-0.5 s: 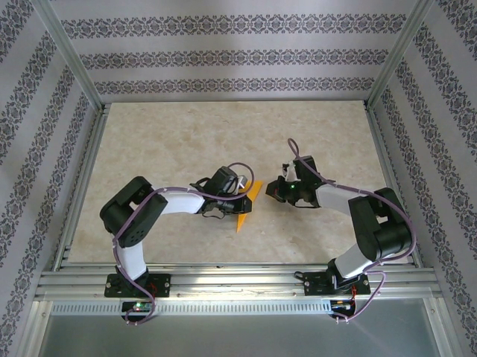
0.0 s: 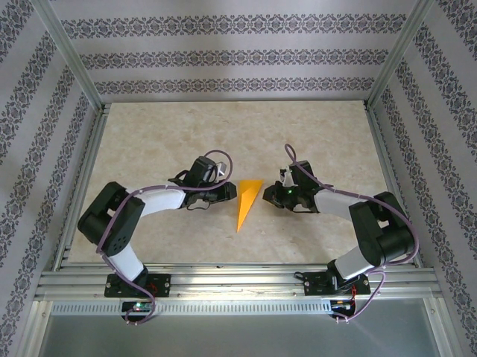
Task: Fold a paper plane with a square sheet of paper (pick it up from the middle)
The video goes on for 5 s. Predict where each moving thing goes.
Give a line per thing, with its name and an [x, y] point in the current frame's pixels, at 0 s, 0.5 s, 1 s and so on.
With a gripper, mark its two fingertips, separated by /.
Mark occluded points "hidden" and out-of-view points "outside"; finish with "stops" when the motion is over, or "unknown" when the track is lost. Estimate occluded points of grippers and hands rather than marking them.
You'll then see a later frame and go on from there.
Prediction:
robot's left gripper: [232, 194]/[237, 193] [234, 204]/[238, 203] [238, 204]/[241, 203] [245, 201]/[245, 201] [242, 196]/[242, 196] [240, 200]/[240, 200] [237, 200]/[242, 200] [236, 201]/[242, 201] [237, 203]/[244, 203] [237, 207]/[243, 207] [238, 207]/[242, 207]
robot's right gripper: [262, 197]/[264, 199] [260, 200]/[262, 201] [260, 200]/[262, 202] [260, 200]/[262, 202] [253, 190]/[257, 193] [246, 193]/[252, 197] [249, 197]/[250, 198] stops

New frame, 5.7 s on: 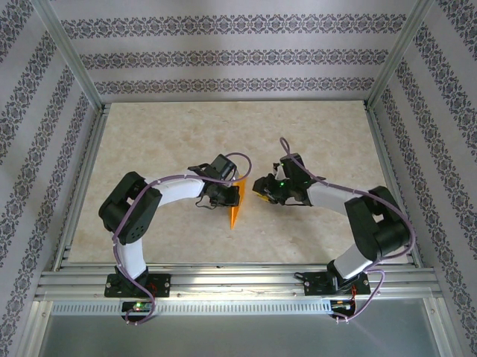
orange paper plane: [236, 197] [231, 194] [230, 193] [230, 193] [232, 193] [234, 193] [234, 193] [230, 190] [228, 187] stops
robot's left gripper: [236, 204]/[237, 204] [229, 196]/[230, 196] [226, 197]/[228, 197] [225, 200]/[228, 200] [226, 198]/[230, 199] [227, 197]/[234, 198] [226, 196]/[236, 196] [224, 194]/[235, 194] [222, 186]/[234, 185] [173, 169]/[201, 167] [142, 167]/[169, 168]
robot's right gripper: [253, 190]/[258, 194] [262, 192]/[267, 197] [262, 192]/[267, 197] [262, 193]/[267, 198] [261, 193]/[267, 198] [266, 192]/[272, 197] [270, 193]/[275, 198] [273, 190]/[279, 196] [282, 181]/[291, 188] [303, 161]/[327, 163] [307, 166]/[332, 165]

